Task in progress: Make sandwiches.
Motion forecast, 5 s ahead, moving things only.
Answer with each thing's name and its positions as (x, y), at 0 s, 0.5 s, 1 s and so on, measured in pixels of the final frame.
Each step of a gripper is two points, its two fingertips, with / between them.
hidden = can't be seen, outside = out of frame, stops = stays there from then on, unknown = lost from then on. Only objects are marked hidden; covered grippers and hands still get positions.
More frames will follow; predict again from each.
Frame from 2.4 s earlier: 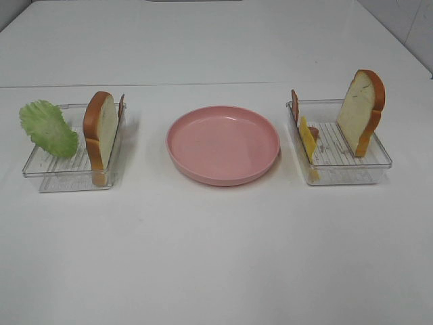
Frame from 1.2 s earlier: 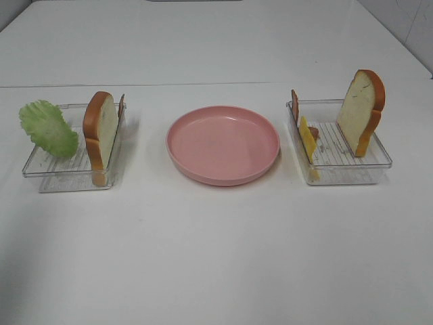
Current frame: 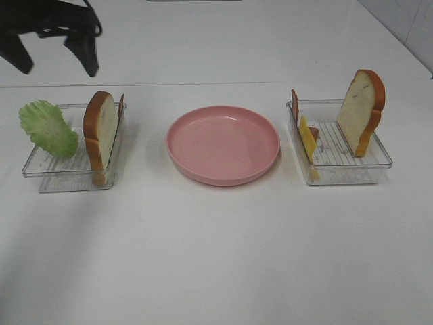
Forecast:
white bread slice: (100, 133) (100, 133) (100, 134) (102, 130) (105, 109) (149, 97) (208, 106) (230, 127) (224, 143) (217, 150) (217, 150)
left gripper: (27, 73)/(93, 76) (74, 100)/(136, 106) (90, 125)/(141, 133) (96, 118)/(116, 127) (94, 87)/(117, 97) (133, 74)/(158, 81) (189, 91)/(213, 92) (210, 117)/(232, 114) (188, 122)/(225, 118) (143, 94)/(196, 92) (27, 42)/(77, 47)

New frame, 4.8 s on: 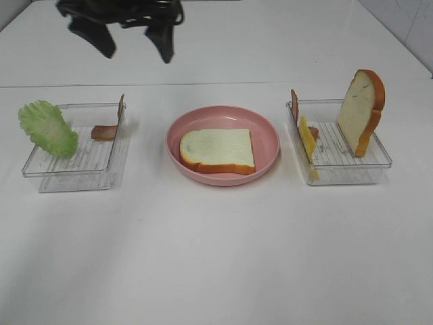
green lettuce leaf: (49, 129) (49, 129) (49, 129) (49, 129) (49, 129) (49, 125) (79, 103) (156, 61) (214, 55) (243, 103) (249, 136)
left gripper: (110, 57)/(167, 62) (0, 63)/(38, 66) (0, 111)/(30, 109) (6, 121)/(48, 118) (20, 122)/(42, 120) (31, 116)/(38, 114) (65, 89)/(71, 88) (144, 44)/(149, 44) (204, 38)/(209, 38) (236, 90)/(242, 90) (242, 125)/(247, 125)

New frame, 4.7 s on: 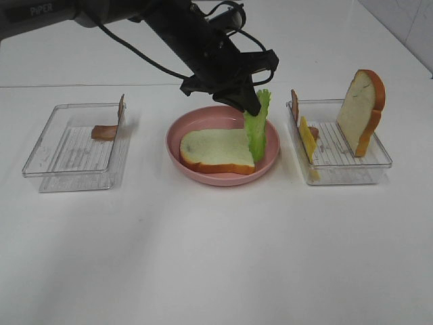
green lettuce leaf: (256, 125) (243, 139) (230, 139) (223, 141) stops
left gripper: (252, 114)/(257, 114) (234, 129)/(238, 129) (216, 129)/(221, 130) (191, 128)/(222, 135) (175, 105)/(228, 115) (123, 46)/(181, 48) (80, 45)/(138, 43) (89, 77)/(144, 76) (98, 109)/(151, 109) (98, 111)/(149, 111) (107, 111)/(142, 111)

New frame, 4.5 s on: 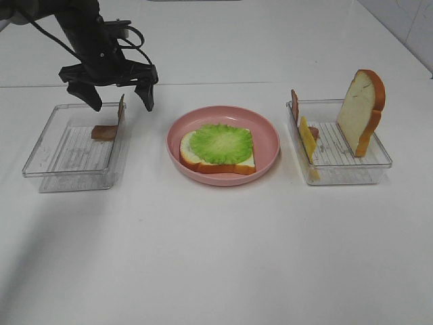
brown bacon strip: (112, 123) (112, 123) (112, 123) (112, 123) (114, 120) (120, 110) (124, 62) (133, 30) (194, 49) (249, 109) (264, 134)
left gripper: (97, 111)/(150, 111) (106, 111)/(142, 111) (115, 110)/(135, 110) (123, 110)/(127, 110) (123, 106)/(127, 106) (121, 90)/(125, 90) (117, 38)/(121, 38) (126, 0)/(130, 0) (188, 17)/(193, 16) (247, 82)/(251, 80) (259, 111)/(264, 110)

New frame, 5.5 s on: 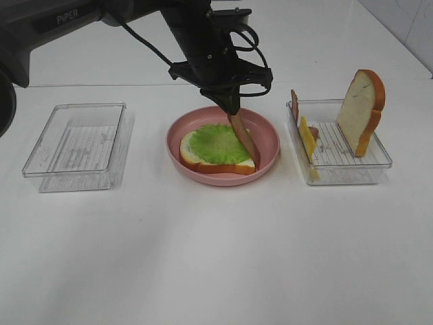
brown bacon strip: (244, 137) (228, 139) (224, 141) (220, 142) stops
left gripper: (231, 114)/(236, 114) (210, 118)/(215, 118) (194, 115)/(217, 122) (178, 111)/(220, 125) (166, 104)/(220, 123) (105, 65)/(161, 76) (18, 37)/(78, 42) outside outside outside outside

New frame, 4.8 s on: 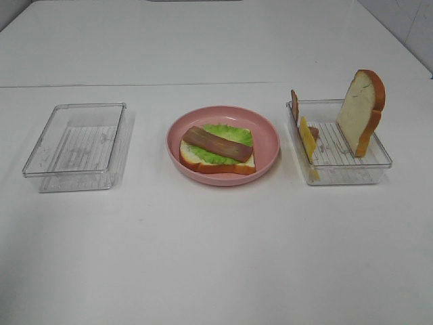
right gripper: outside outside outside outside outside outside outside (392, 72)/(411, 72) (302, 77)/(352, 77) (279, 93)/(322, 93) (279, 105)/(316, 105)

